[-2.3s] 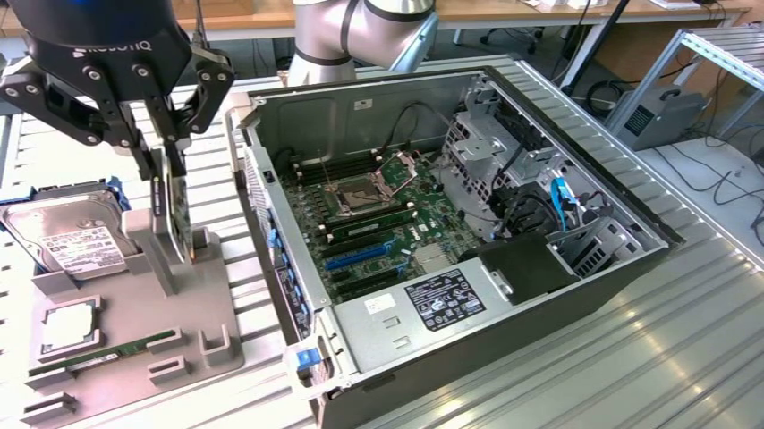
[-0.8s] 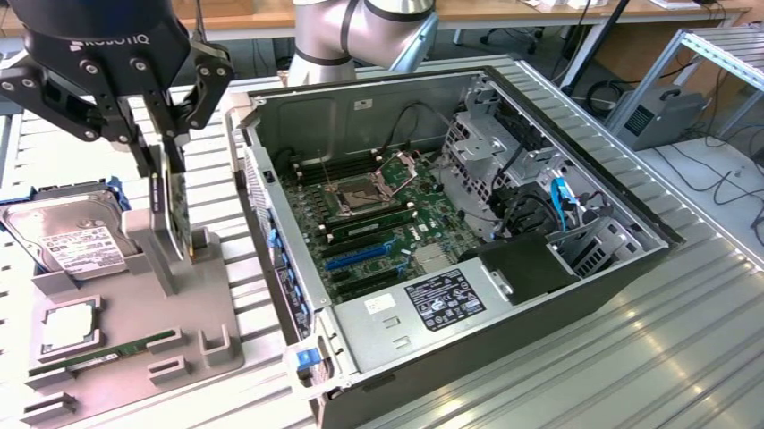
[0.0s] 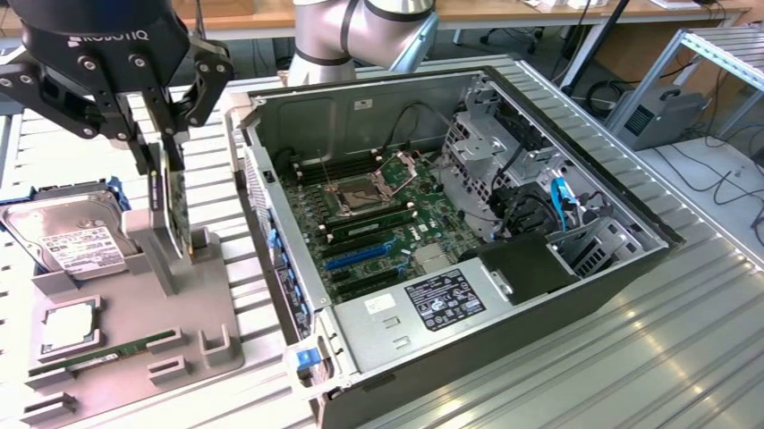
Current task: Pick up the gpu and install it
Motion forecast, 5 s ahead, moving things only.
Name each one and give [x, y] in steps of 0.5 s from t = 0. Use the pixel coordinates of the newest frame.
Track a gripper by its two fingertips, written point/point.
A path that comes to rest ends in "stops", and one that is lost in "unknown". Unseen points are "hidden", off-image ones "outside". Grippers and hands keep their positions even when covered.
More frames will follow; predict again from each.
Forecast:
graphics card: [168, 195] [168, 194] [168, 193] [167, 192] [170, 191] [176, 190] [182, 188] [188, 186] [192, 185] [196, 184] [200, 183]
gripper: [175, 164]/[152, 167] [175, 163]/[152, 166] [174, 161]/[151, 164] [174, 160]/[151, 163] [177, 160]/[154, 163] [183, 159]/[160, 162] [191, 157]/[168, 161] [195, 157]/[173, 160] [199, 156]/[177, 159] [204, 155]/[182, 158] [207, 155]/[185, 158]

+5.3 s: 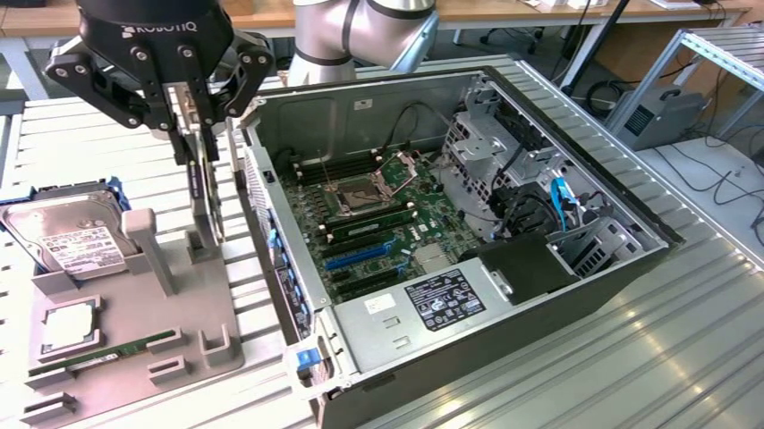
graphics card: [203, 182] [207, 181] [212, 180] [217, 179] [222, 177] [227, 176] [233, 175] [237, 174] [241, 173] [246, 171] [252, 170]
gripper: [210, 154]/[188, 157] [214, 153]/[192, 156] [219, 152]/[198, 155] [224, 152]/[203, 155] [228, 151]/[207, 154] [234, 150]/[213, 153] [238, 149]/[217, 152] [242, 149]/[221, 151] [246, 148]/[225, 151] [251, 147]/[230, 150] [256, 146]/[236, 149]

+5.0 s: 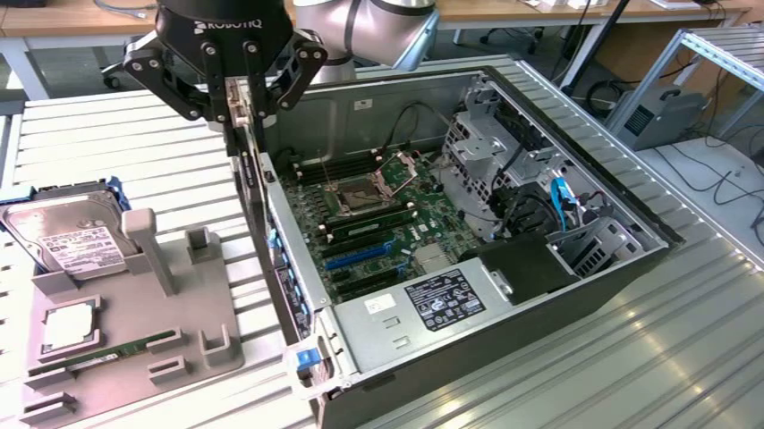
graphics card: [252, 170] [259, 169] [264, 168] [269, 167] [273, 166] [277, 166] [282, 164] [288, 163] [317, 158] [345, 152] [365, 149]
gripper: [256, 146]/[236, 149] [262, 145]/[242, 148] [269, 144]/[249, 147] [273, 143]/[253, 146] [277, 142]/[258, 145] [282, 142]/[262, 144] [286, 141]/[266, 144] [291, 140]/[272, 143] [298, 139]/[279, 141] [331, 133]/[314, 136] [373, 126]/[356, 128]

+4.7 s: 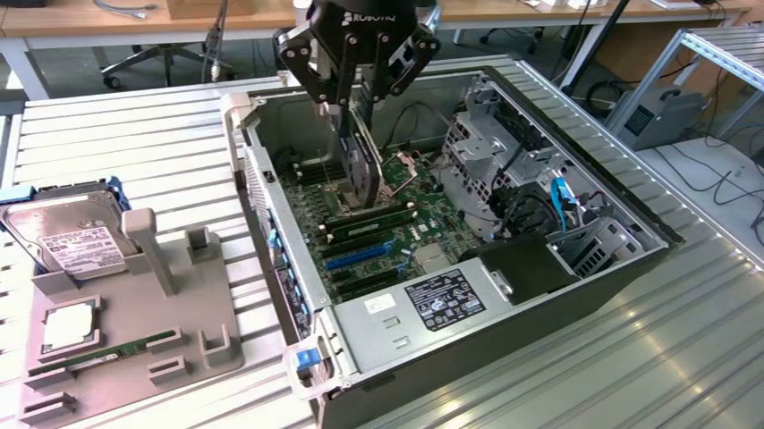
graphics card: [357, 150] [370, 148] [383, 146] [389, 145] [394, 144] [398, 143] [403, 142] [407, 140] [410, 140] [414, 139] [417, 138]
gripper: [352, 130]/[335, 132] [381, 125]/[364, 127] [386, 124]/[370, 126] [391, 123]/[375, 125] [395, 123]/[379, 125] [399, 122]/[383, 124] [403, 121]/[387, 123] [406, 121]/[391, 123] [410, 120]/[395, 122] [414, 119]/[399, 121] [418, 119]/[403, 121]

